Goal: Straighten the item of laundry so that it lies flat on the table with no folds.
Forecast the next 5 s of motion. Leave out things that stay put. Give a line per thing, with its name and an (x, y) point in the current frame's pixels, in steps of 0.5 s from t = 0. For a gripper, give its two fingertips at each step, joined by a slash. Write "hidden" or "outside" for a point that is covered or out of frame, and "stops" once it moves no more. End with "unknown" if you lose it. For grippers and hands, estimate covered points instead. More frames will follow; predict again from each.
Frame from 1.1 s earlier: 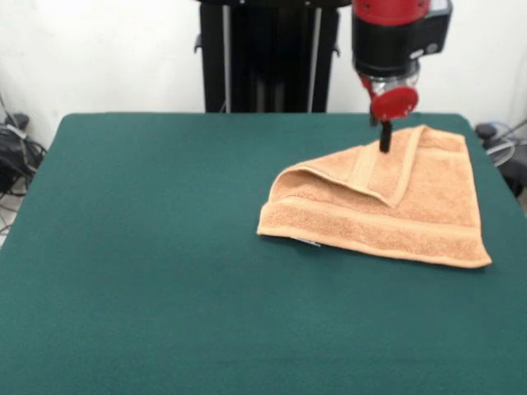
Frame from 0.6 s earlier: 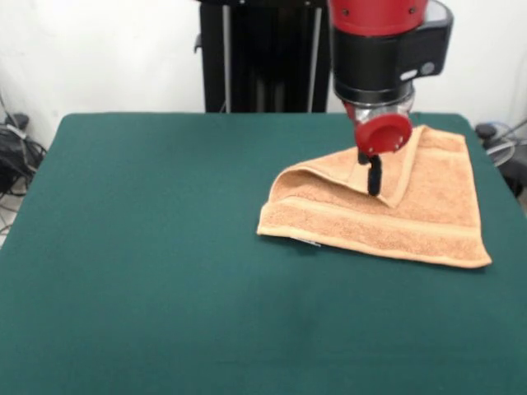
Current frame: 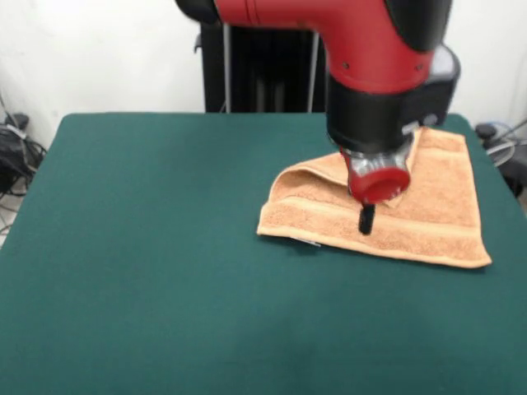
gripper: (360, 226)/(349, 198) (365, 278)/(354, 246) (361, 296)/(351, 263) (363, 306)/(352, 272) (364, 293)/(352, 257) (359, 241)/(350, 205) (351, 243)/(342, 206) (342, 262)/(334, 227) (339, 262)/(332, 228) (346, 240)/(338, 207) (356, 225)/(347, 192)

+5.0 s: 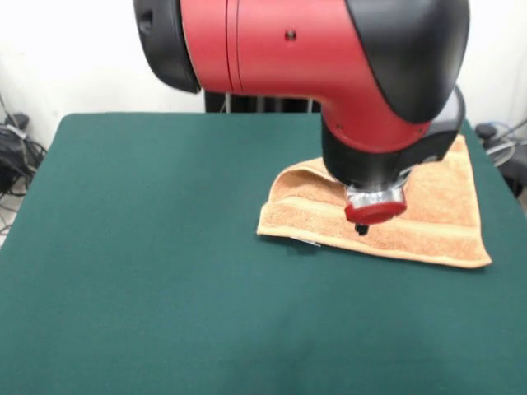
orange towel: (389, 203) (389, 203) (389, 203) (389, 203) (389, 203) (389, 203) (389, 202) (389, 199) (394, 189) (395, 182) (393, 184)
gripper: (356, 225)/(347, 192) (354, 225)/(345, 191) (344, 236)/(335, 203) (338, 239)/(331, 208) (337, 229)/(330, 201) (331, 231)/(325, 205) (325, 222)/(319, 198) (334, 207)/(329, 184) (354, 190)/(348, 169) (353, 171)/(347, 150) (347, 195)/(340, 174)

